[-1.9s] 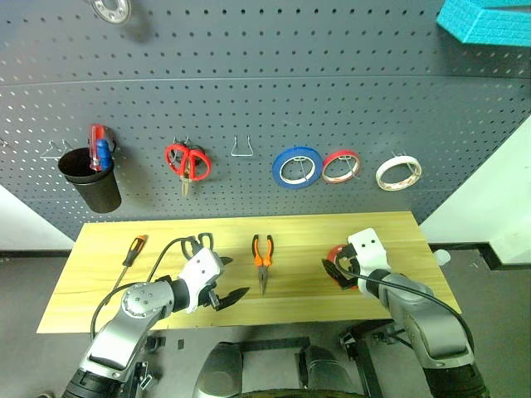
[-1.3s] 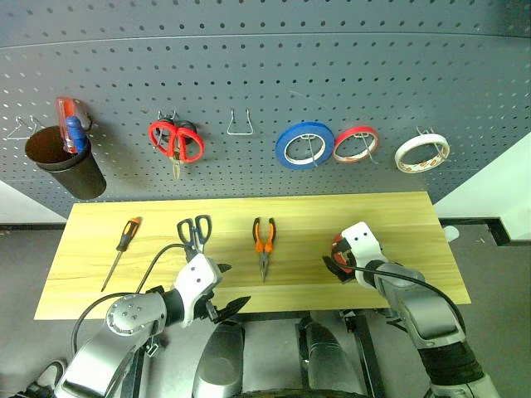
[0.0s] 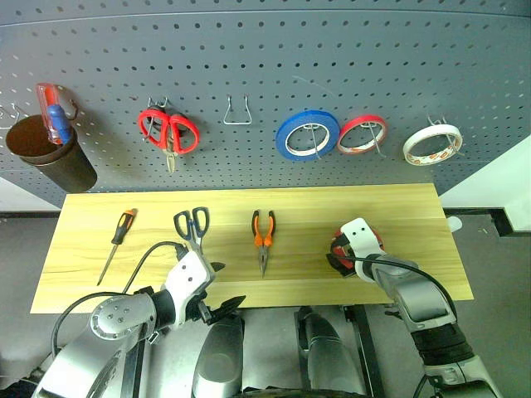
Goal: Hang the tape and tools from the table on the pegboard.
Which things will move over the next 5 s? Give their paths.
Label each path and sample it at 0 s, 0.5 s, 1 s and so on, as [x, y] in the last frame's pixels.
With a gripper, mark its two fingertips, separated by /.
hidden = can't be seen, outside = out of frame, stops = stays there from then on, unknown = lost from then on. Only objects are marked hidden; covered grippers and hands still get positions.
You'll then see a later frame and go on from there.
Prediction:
large red tape roll: [358, 246] [364, 247] [370, 248] [377, 250] [383, 218] [365, 180] [342, 171] [343, 175] [344, 180] [341, 177] [339, 177]
orange-handled pliers: [263, 240] [265, 242] [267, 246] [269, 250] [260, 264] [255, 267] [257, 267] [260, 267] stops
blue-handled scissors: [194, 238] [197, 240] [199, 243] [202, 246] [197, 266] [193, 271] [195, 269] [198, 268] stops
left gripper: [226, 265]/[246, 296] [234, 256]/[253, 287] [243, 244]/[261, 276] [251, 232]/[269, 265] [261, 220]/[279, 253] [263, 213]/[282, 245] [257, 212]/[278, 243] [256, 211]/[276, 242] [254, 210]/[275, 241] [251, 208]/[273, 240] [250, 207]/[272, 238]
right gripper: [327, 255]/[346, 244] [337, 258]/[350, 249] [347, 261]/[358, 254] [357, 265]/[366, 259] [358, 236]/[370, 229] [340, 201]/[353, 193] [318, 190]/[330, 183] [321, 193]/[332, 187] [324, 197]/[334, 190] [316, 195]/[331, 187] [308, 199]/[330, 187]

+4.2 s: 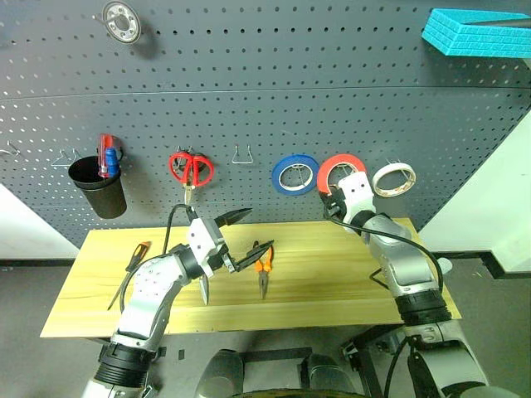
large red tape roll: [342, 177] [340, 177] [339, 177] [343, 179] [344, 178] [347, 170] [353, 159] [357, 152] [359, 148] [362, 145] [364, 141]
orange-handled pliers: [263, 266] [263, 266] [262, 266] [264, 267] [265, 266] [265, 261] [264, 254] [264, 249] [264, 245] [263, 243] [263, 240]
blue-handled scissors: [202, 267] [201, 267] [201, 267] [203, 266] [204, 266] [202, 259] [200, 251] [198, 247] [197, 244] [196, 241] [194, 239]
left gripper: [252, 208]/[274, 240] [251, 207]/[273, 239] [250, 206]/[272, 238] [249, 210]/[273, 241] [234, 231]/[256, 258] [214, 252]/[238, 277] [204, 264]/[230, 290] [204, 270]/[230, 296] [203, 274]/[230, 300] [204, 274]/[231, 301] [204, 285]/[236, 308]
right gripper: [320, 193]/[331, 187] [312, 197]/[331, 187] [304, 200]/[330, 187] [300, 216]/[330, 203] [274, 241]/[302, 223] [251, 254]/[282, 236] [242, 253]/[283, 239] [247, 245]/[293, 233] [255, 242]/[300, 235] [247, 243]/[290, 236] [246, 243]/[288, 237]

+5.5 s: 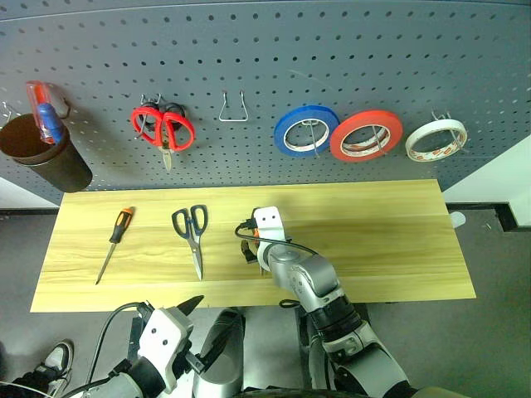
large red tape roll: [366, 136] [366, 131] [358, 163] [352, 172] [348, 175] [346, 177] stops
orange-handled pliers: [262, 238] [261, 235] [253, 244] [241, 235] [253, 233] [260, 228] [265, 214] [269, 200] [268, 185] [261, 162] [251, 134]
blue-handled scissors: [192, 236] [189, 234] [202, 252] [203, 257] [204, 259] [204, 262] stops
left gripper: [204, 295]/[241, 314] [204, 294]/[240, 314] [205, 293]/[237, 319] [208, 283]/[239, 309] [211, 271]/[240, 297] [213, 261]/[241, 286] [215, 245]/[242, 269] [222, 225]/[249, 248] [227, 215]/[253, 238] [227, 208]/[254, 230] [222, 199]/[250, 220]
right gripper: [244, 242]/[285, 237] [250, 243]/[274, 239] [247, 250]/[261, 246] [235, 241]/[250, 238] [245, 240]/[260, 237] [252, 236]/[267, 232] [257, 224]/[272, 220] [259, 209]/[277, 206] [258, 194]/[275, 193] [251, 174]/[268, 174] [240, 147]/[258, 148]

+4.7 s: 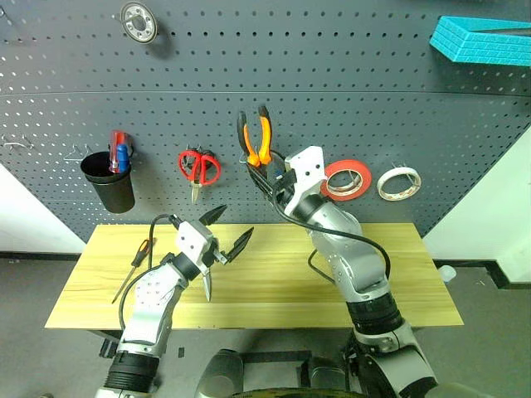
large red tape roll: [345, 180] [345, 180] [346, 180] [348, 180] [351, 179] [354, 179] [354, 178] [354, 177] stops
orange-handled pliers: [258, 152] [246, 122] [235, 106] [229, 105] [230, 105] [231, 104] [245, 106] [256, 113] [257, 128] [256, 140] [256, 142]
left gripper: [227, 205]/[254, 226] [218, 196]/[248, 215] [206, 194]/[238, 210] [196, 196]/[231, 209] [191, 199]/[227, 213] [185, 201]/[223, 216] [187, 201]/[224, 216] [187, 201]/[225, 217] [187, 201]/[225, 217] [188, 201]/[226, 218] [193, 201]/[229, 219]
right gripper: [247, 165]/[265, 165] [235, 135]/[253, 137] [225, 120]/[243, 121] [220, 118]/[238, 119] [222, 118]/[239, 118] [223, 117]/[240, 118] [235, 118]/[252, 119] [244, 123]/[262, 126] [244, 135]/[265, 136] [236, 139]/[275, 132] [245, 151]/[282, 139]

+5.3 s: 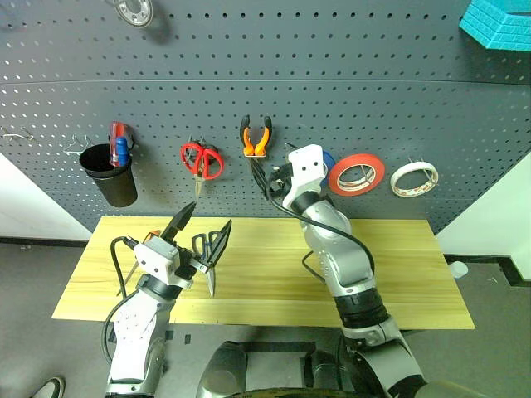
left gripper: [196, 201]/[231, 220] [183, 214]/[224, 229] [167, 230]/[214, 242] [150, 245]/[204, 254] [169, 252]/[216, 257] [185, 253]/[223, 255] [189, 250]/[224, 251] [192, 251]/[224, 252] [201, 254]/[218, 254] [206, 255]/[214, 255] [207, 255]/[215, 255]
right gripper: [251, 158]/[286, 143] [261, 183]/[293, 163] [266, 210]/[293, 186] [270, 238]/[294, 208] [271, 244]/[293, 213] [270, 250]/[293, 220] [270, 254]/[292, 224] [270, 254]/[293, 225] [270, 254]/[293, 225] stops

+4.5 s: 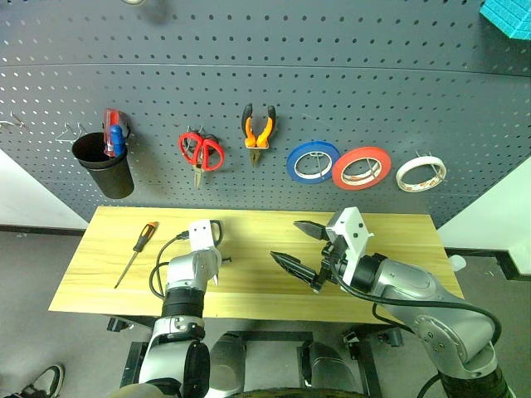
large red tape roll: [362, 168] [362, 168] [363, 168] [363, 167] [365, 168] [363, 174] [362, 179] stops
orange-handled pliers: [258, 133] [258, 133] [258, 133] [259, 133] [260, 133] [263, 139] [265, 145] [266, 147] stops
blue-handled scissors: [209, 249] [211, 249] [218, 247] [225, 238] [227, 225] [233, 208] [231, 199] [204, 179] [204, 176] [208, 176] [212, 178]
left gripper: [206, 255]/[214, 255] [207, 255]/[215, 255] [213, 254]/[220, 254] [218, 244]/[226, 245] [220, 230]/[228, 232] [227, 212]/[233, 214] [225, 202]/[231, 205] [199, 185]/[205, 187] [199, 183]/[205, 185] [203, 182]/[209, 184] [207, 184]/[213, 186]
right gripper: [270, 251]/[293, 222] [269, 250]/[292, 221] [270, 249]/[293, 220] [270, 247]/[293, 217] [274, 236]/[296, 206] [280, 223]/[302, 192] stops

